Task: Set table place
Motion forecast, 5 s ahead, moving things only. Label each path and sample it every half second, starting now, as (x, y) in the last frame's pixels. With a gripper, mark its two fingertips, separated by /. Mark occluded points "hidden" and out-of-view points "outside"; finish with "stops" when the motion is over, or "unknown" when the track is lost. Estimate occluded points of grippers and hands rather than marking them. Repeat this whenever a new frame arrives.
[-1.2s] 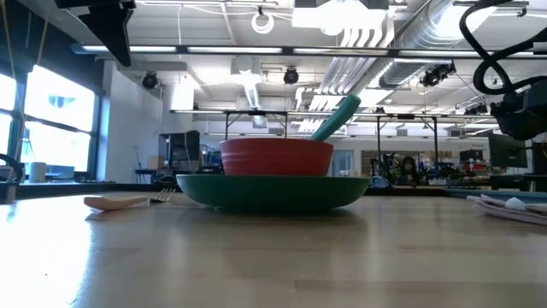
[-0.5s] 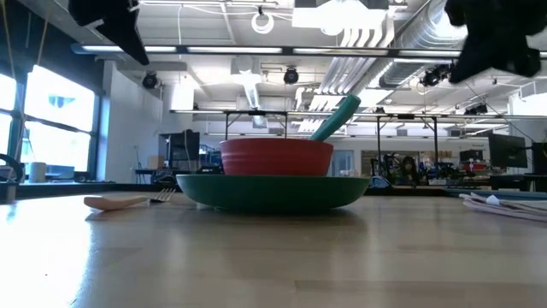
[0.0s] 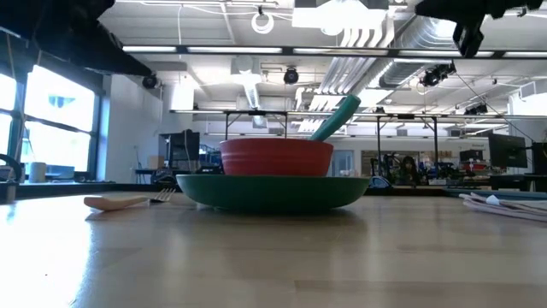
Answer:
robot's left gripper: (151, 73)/(151, 73) (151, 86)/(151, 86) (152, 95)/(152, 95) stops
robot's right gripper: (415, 11)/(415, 11) (419, 47)/(419, 47) (421, 80)/(421, 80) stops

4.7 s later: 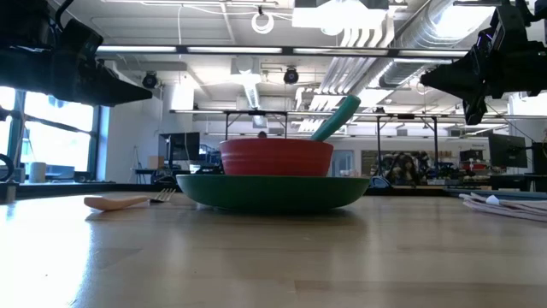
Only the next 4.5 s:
robot's left gripper: (152, 95)/(152, 95) (152, 95)/(152, 95) (152, 95)/(152, 95) (152, 95)/(152, 95) (152, 95)/(152, 95) (150, 153)/(150, 153) (148, 158)/(148, 158) stops

